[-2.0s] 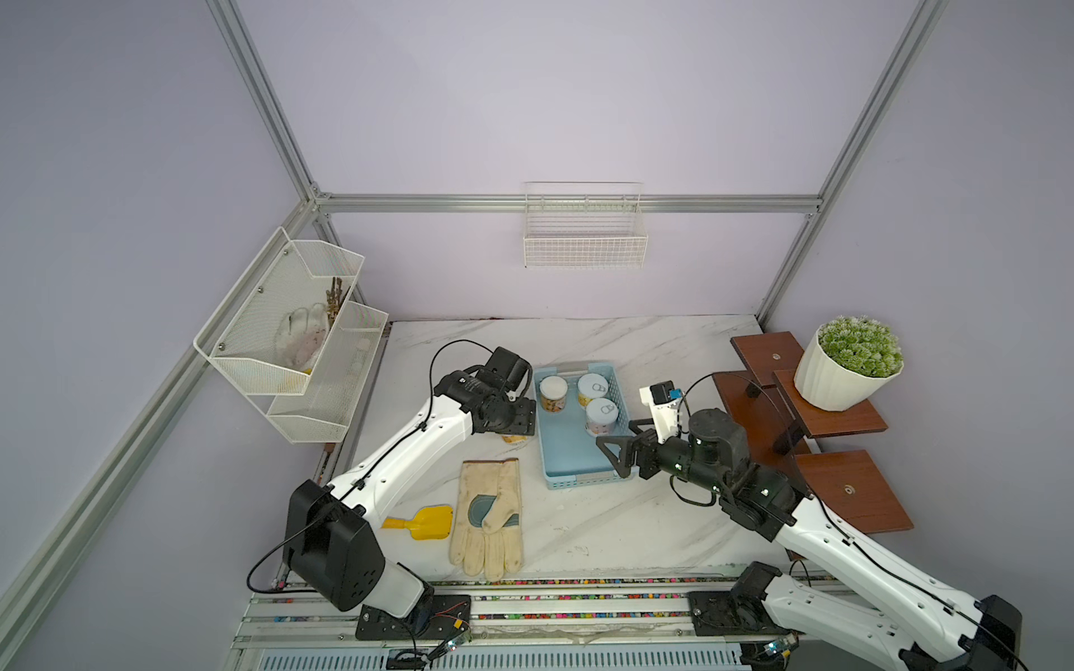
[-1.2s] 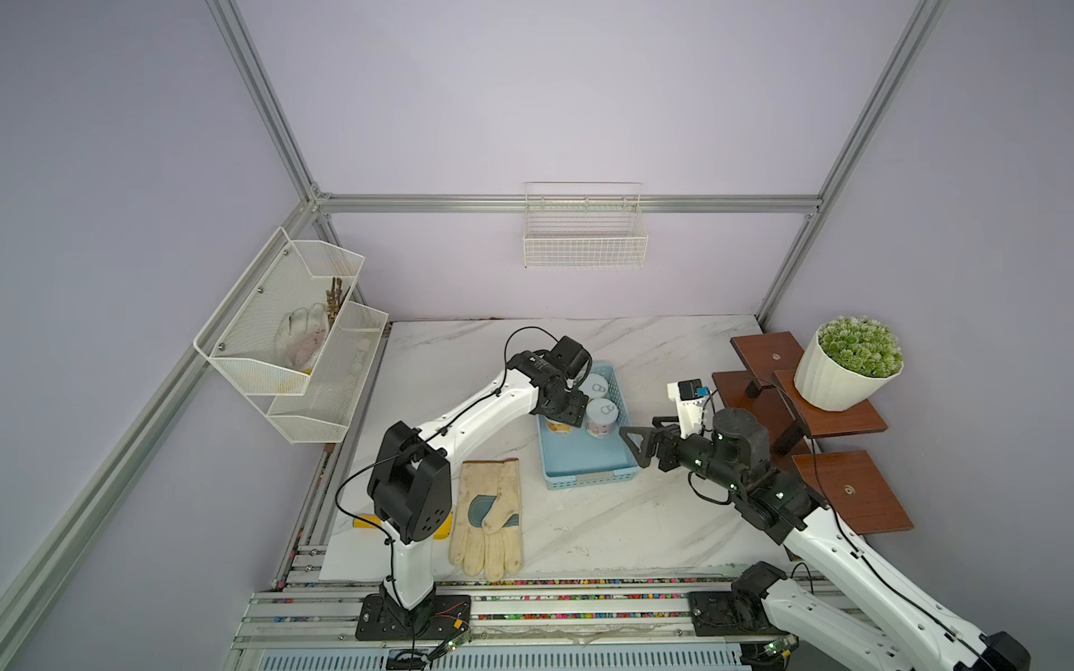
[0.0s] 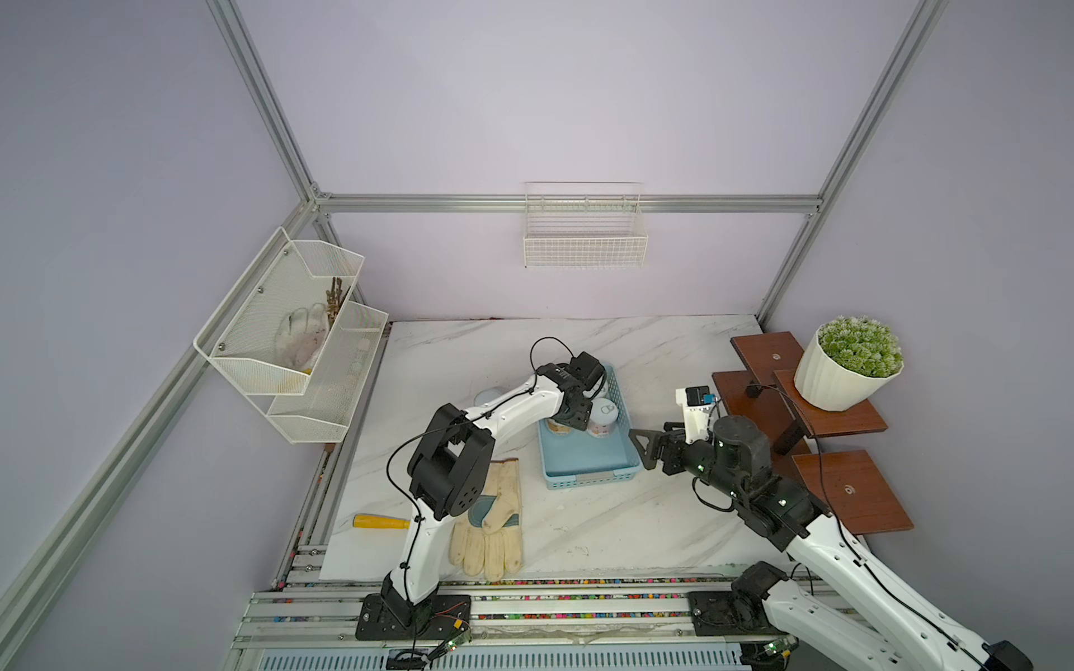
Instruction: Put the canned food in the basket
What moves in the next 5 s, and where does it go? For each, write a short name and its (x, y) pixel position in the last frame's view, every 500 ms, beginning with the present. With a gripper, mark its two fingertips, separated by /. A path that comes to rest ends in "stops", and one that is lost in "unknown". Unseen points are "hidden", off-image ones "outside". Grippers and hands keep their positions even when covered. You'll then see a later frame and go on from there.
robot's left gripper: (549, 409)/(578, 418) (547, 411)/(576, 419) (546, 407)/(582, 416) (546, 407)/(578, 416) (533, 387)/(572, 395) (553, 417)/(575, 423) (554, 439)/(576, 443) (555, 447)/(577, 450) (553, 431)/(572, 432) (550, 428)/(572, 430) (536, 418)/(577, 424)

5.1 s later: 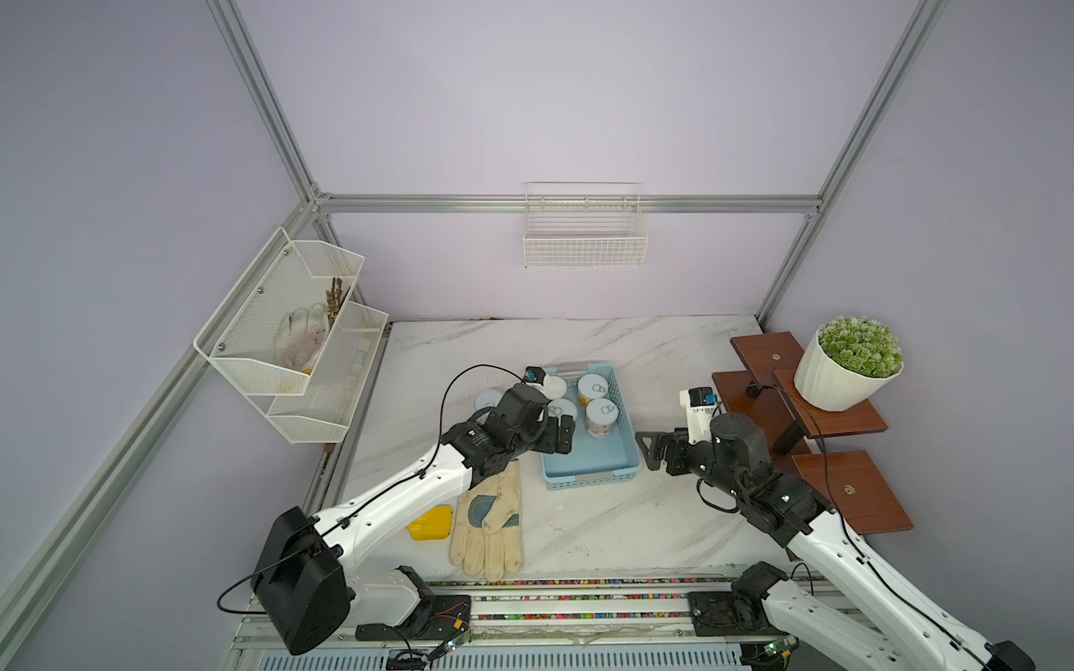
green-label can: hidden (671, 451) (671, 451) (671, 451) (671, 451) (671, 451) (673, 450) (677, 445) (687, 435) (677, 434) (638, 439)
robot's right gripper: (637, 435)/(675, 431) (650, 420)/(694, 424) (661, 420)/(705, 431) (660, 432)/(703, 444) (656, 436)/(698, 447) (656, 444)/(698, 452) (656, 445)/(695, 452) (658, 445)/(692, 451) (675, 426)/(712, 434) (660, 427)/(697, 432) (616, 435)/(652, 434)

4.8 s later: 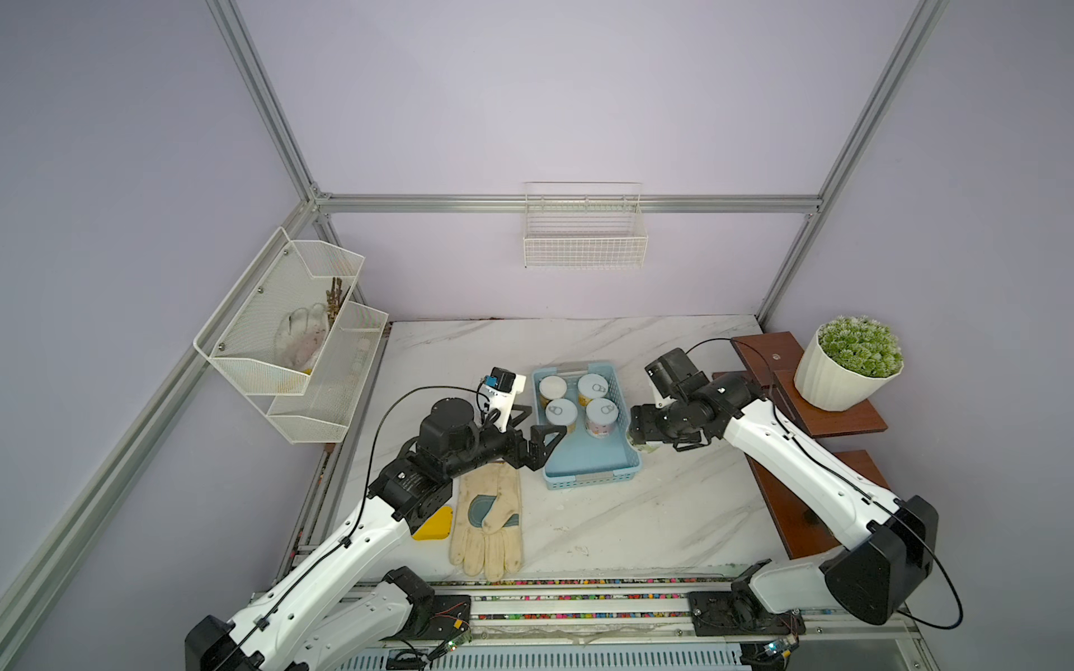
green-label can: (648, 436) (625, 443) (615, 448) (610, 451) stops
robot's left gripper: (532, 410)/(565, 429) (530, 410)/(564, 429) (530, 415)/(564, 434) (528, 417)/(561, 437) (525, 420)/(559, 439) (524, 420)/(558, 439) (523, 420)/(557, 439) (522, 420)/(556, 439) (521, 422)/(556, 440) (518, 422)/(554, 439) (507, 415)/(548, 425)
robot's right gripper: (631, 431)/(668, 432) (609, 439)/(645, 437) (599, 443)/(634, 441) (594, 451)/(628, 448) (590, 453)/(623, 449) (589, 454)/(623, 450) (588, 452)/(625, 448) (585, 451)/(625, 446) (595, 435)/(638, 433) (598, 434)/(639, 429) (601, 440)/(628, 424)

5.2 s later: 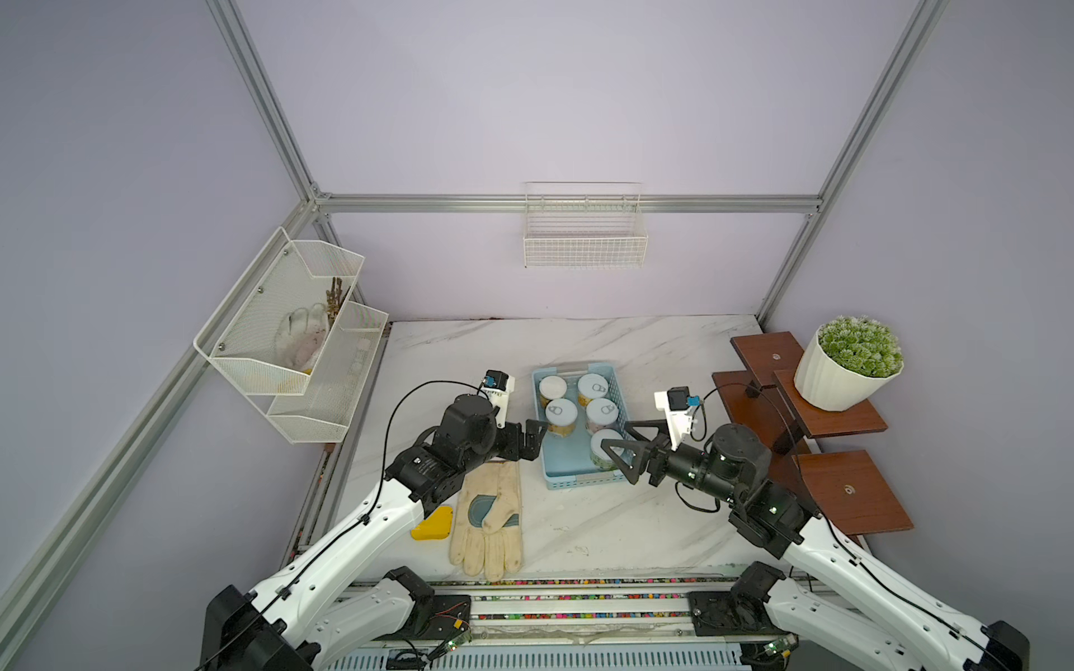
pink-label can: hidden hidden (492, 408) (492, 408) (492, 408) (492, 408) (492, 408) (494, 410) (497, 413) (512, 421) (545, 421)
robot's left gripper: (505, 417)/(546, 425) (478, 417)/(521, 414) (472, 404)/(514, 401) (470, 405)/(511, 401) (471, 407)/(511, 404) (473, 406)/(507, 405) (476, 406)/(506, 405) (473, 410)/(503, 409) (477, 405)/(510, 406) (495, 411)/(528, 415) (531, 407)/(563, 414)
robot's right gripper: (603, 443)/(624, 426) (604, 439)/(622, 420) (602, 441)/(622, 421) (602, 445)/(623, 426) (600, 445)/(622, 427) (601, 445)/(623, 427) (601, 446)/(625, 428) (602, 444)/(625, 427) (611, 440)/(632, 420) (617, 430)/(643, 416) (630, 435)/(658, 422)

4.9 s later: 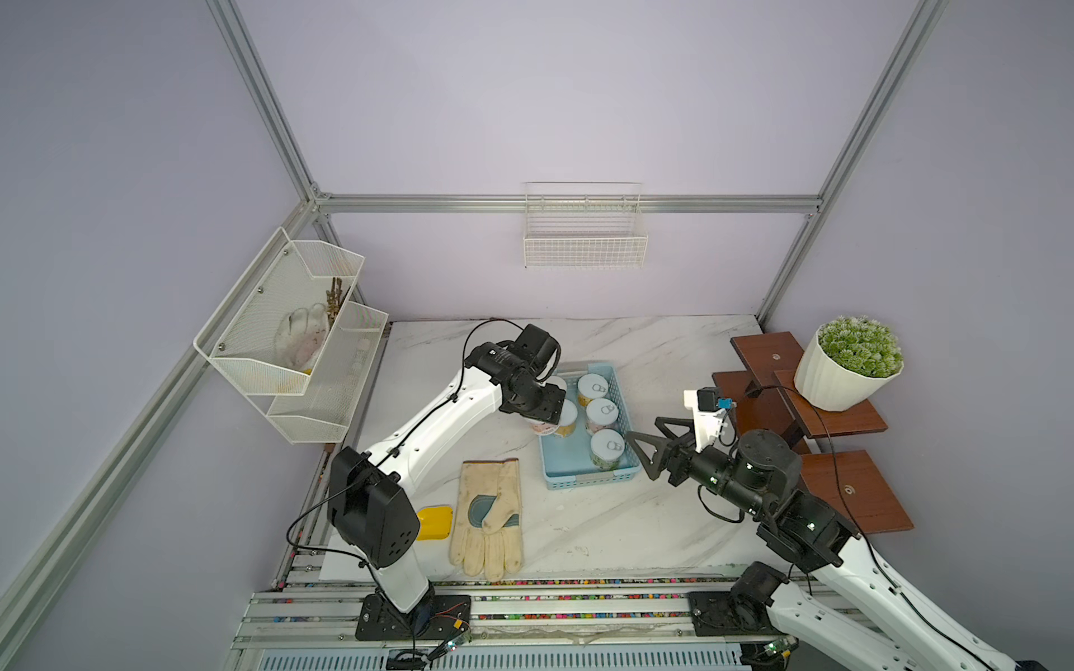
pink-label can: (542, 419) (564, 433) (566, 438) (569, 443) stops
robot's left gripper: (526, 406)/(559, 413) (551, 418)/(583, 429) (554, 422)/(585, 434) (557, 429)/(587, 444) (559, 428)/(586, 446) (556, 436)/(582, 454) (557, 436)/(583, 454) (557, 436)/(583, 453) (554, 435)/(584, 455) (549, 432)/(584, 455) (546, 411)/(586, 433)
robot's right gripper: (628, 434)/(656, 421) (642, 438)/(673, 427) stops

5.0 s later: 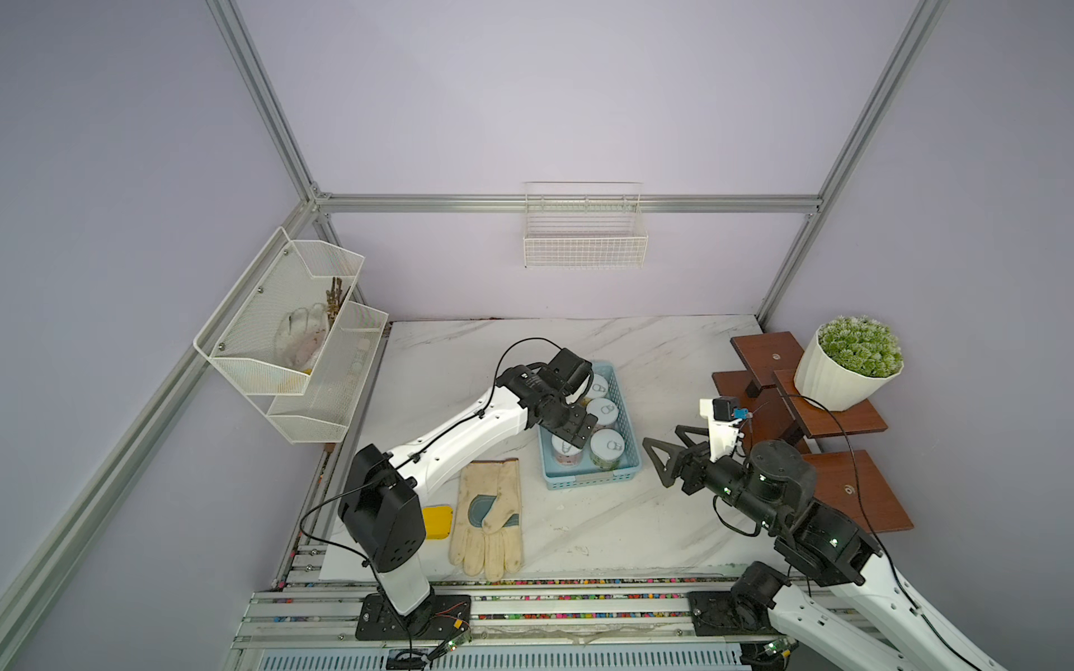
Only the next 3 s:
robot's left gripper: (546, 411)/(586, 433) (535, 412)/(576, 431) (484, 402)/(531, 407) (438, 407)/(486, 404) (421, 416)/(466, 415) (407, 420)/(451, 417) (406, 413)/(448, 409)
robot's right gripper: (643, 441)/(675, 429) (644, 440)/(675, 428) (651, 421)/(694, 421) (680, 414)/(727, 420) (684, 406)/(729, 412) stops

